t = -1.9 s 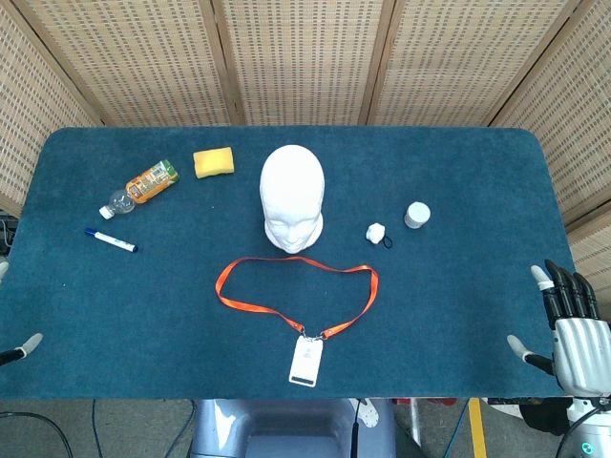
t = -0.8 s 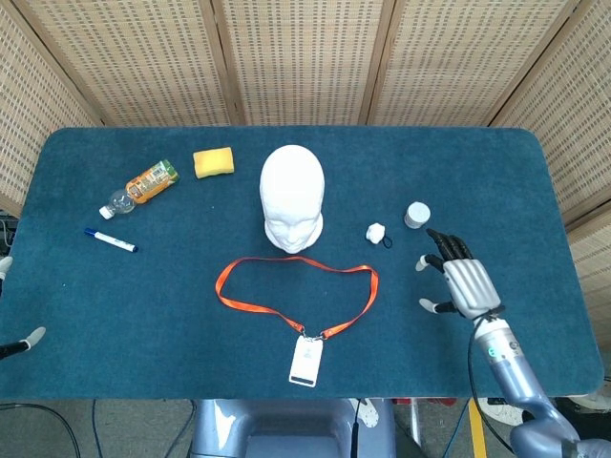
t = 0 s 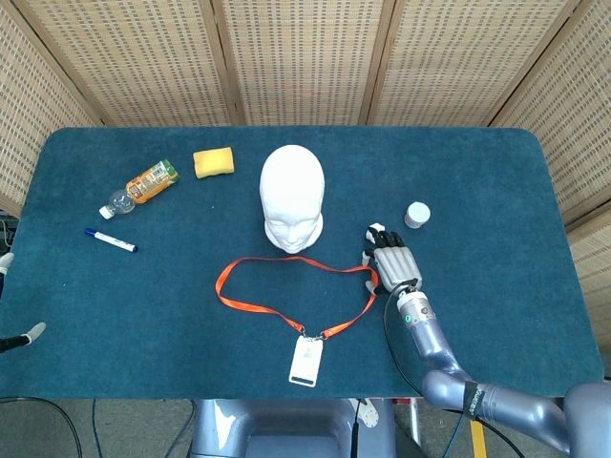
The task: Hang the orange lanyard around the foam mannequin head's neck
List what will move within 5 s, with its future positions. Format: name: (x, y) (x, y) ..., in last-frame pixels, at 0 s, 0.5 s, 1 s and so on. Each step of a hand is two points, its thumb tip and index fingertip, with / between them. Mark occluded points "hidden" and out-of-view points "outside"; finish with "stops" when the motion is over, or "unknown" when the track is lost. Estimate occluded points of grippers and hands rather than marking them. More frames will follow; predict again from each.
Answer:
left robot hand: (45, 324)/(12, 254) (43, 324)/(10, 254) (41, 323)/(7, 253) (50, 316)/(21, 251) (90, 288)/(82, 245) (169, 267)/(169, 237) (224, 271)/(226, 247) (248, 268)/(249, 254) (256, 265)/(258, 257) stops
right robot hand: (368, 282)/(365, 265) (366, 274)/(364, 263) (362, 270)/(362, 265) (361, 268)/(361, 264) (368, 269)/(368, 265) (368, 271)/(368, 266) (365, 267)/(365, 262) (368, 263)/(367, 258) stops

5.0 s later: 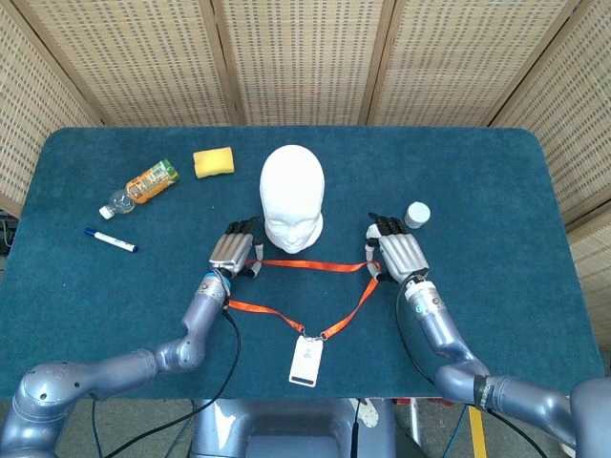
orange lanyard with white badge: (304, 319) (300, 320) (297, 322) (304, 284) (315, 240) (316, 227) (316, 210) (314, 206) (311, 206) (303, 220) (297, 225)
left robot hand: (260, 263)/(261, 259) (243, 264)/(243, 260) (231, 264)/(232, 260) (226, 229)/(226, 223) (234, 198)/(234, 193) (228, 179)/(228, 175) (227, 168)/(227, 163) (228, 163)/(227, 159) (229, 163)/(225, 150) (228, 168)/(207, 114) (220, 174)/(196, 103)
right robot hand: (369, 264)/(369, 260) (366, 276)/(366, 271) (356, 275)/(355, 269) (354, 242)/(353, 237) (367, 200)/(367, 195) (380, 171)/(381, 165) (377, 151)/(378, 147) (373, 144)/(373, 139) (372, 140)/(377, 128) (377, 144)/(393, 94) (383, 147)/(403, 81)

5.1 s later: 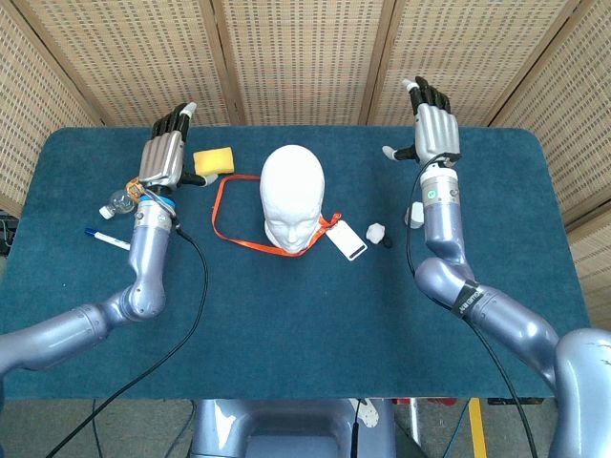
left robot hand: (217, 176)/(195, 104) (162, 207)/(144, 135) (96, 248)/(69, 173) (62, 285)/(24, 212) (60, 293)/(21, 222) (63, 293)/(25, 222) (64, 292)/(26, 222) stops
right robot hand: (384, 148)/(404, 81) (430, 161)/(433, 116) (472, 234)/(457, 195) (445, 275)/(423, 250) (405, 272)/(383, 249) (373, 267)/(357, 251) (357, 261)/(345, 246) (354, 258)/(344, 244) (354, 257)/(343, 246) (357, 260)/(347, 252) (355, 270)/(347, 261)

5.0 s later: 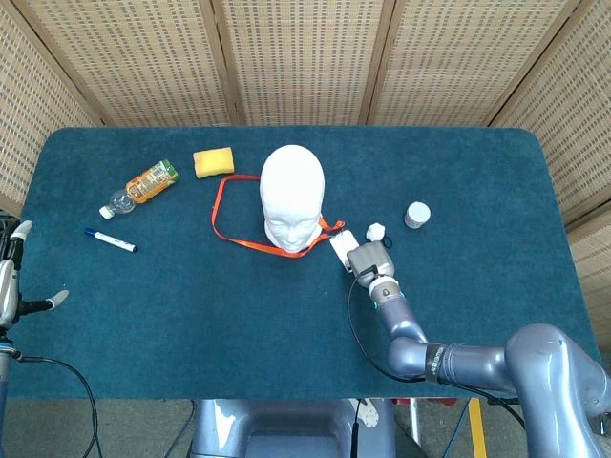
orange lanyard with white badge: (295, 230) (295, 235) (295, 235) (295, 235) (295, 235) (295, 236) (297, 239) (300, 251) (304, 260) (306, 267) (307, 269)
right robot hand: (355, 270)/(347, 261) (356, 279)/(348, 270) (359, 275)/(347, 266) (362, 268)/(346, 259) (360, 268)/(346, 259) (357, 270)/(345, 258) (360, 276)/(348, 265) (360, 287)/(348, 281) (360, 301)/(348, 296) (361, 313)/(349, 308) (364, 324)/(351, 318)

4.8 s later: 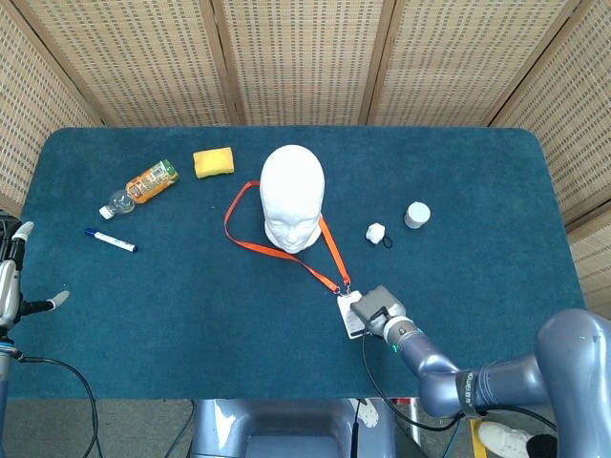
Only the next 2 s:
orange lanyard with white badge: (306, 267) (308, 273) (309, 277) stops
left robot hand: (69, 292)/(32, 222) (70, 292)/(34, 223) (69, 293)/(33, 223) (67, 295)/(31, 225) (63, 303)/(27, 233)
right robot hand: (364, 320)/(350, 314) (366, 330)/(351, 324) (366, 329)/(351, 325) (376, 325)/(359, 315) (412, 310)/(395, 268)

